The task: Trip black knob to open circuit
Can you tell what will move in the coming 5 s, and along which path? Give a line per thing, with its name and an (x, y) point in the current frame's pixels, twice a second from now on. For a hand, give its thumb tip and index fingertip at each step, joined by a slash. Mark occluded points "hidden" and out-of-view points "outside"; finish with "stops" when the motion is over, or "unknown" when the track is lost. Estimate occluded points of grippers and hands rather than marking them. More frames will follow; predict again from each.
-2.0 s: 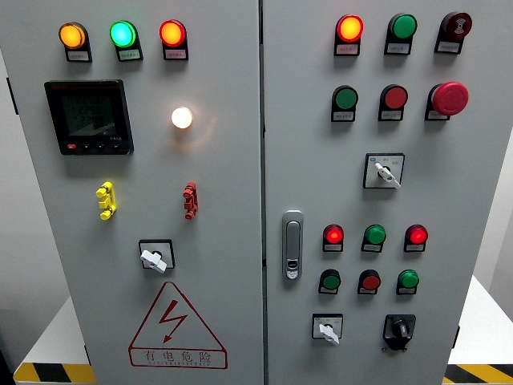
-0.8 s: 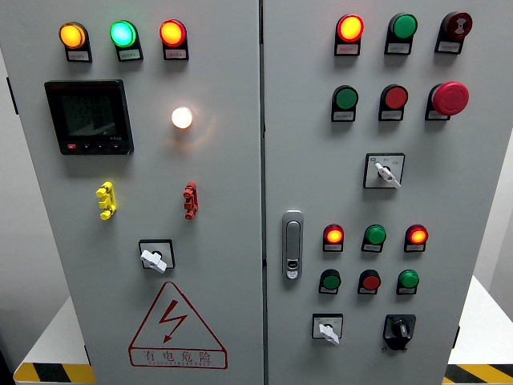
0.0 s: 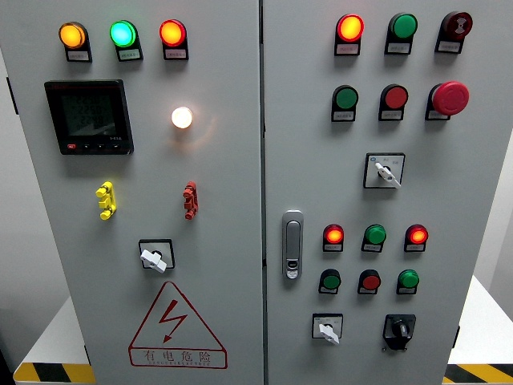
right robot hand: outside outside outside outside outside outside outside (429, 383)/(432, 373) (420, 381)/(424, 354) (417, 369)/(418, 340) (414, 364)/(414, 335)

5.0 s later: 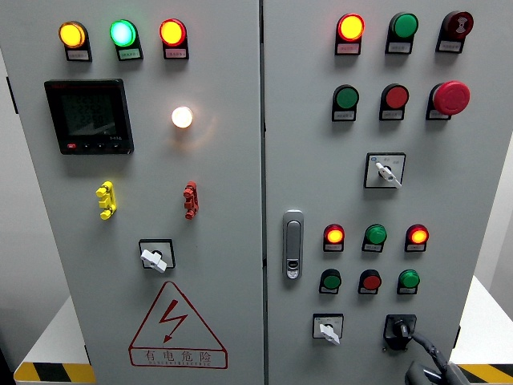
right robot hand: (414, 364)/(414, 335) (407, 370)/(409, 344) (405, 369)/(408, 344) (402, 373)/(406, 346) (401, 372)/(405, 346) (396, 372)/(401, 346) (394, 371)/(398, 346) (393, 371)/(397, 346) (397, 371)/(400, 346) (406, 374)/(408, 348) (416, 382)/(417, 358)

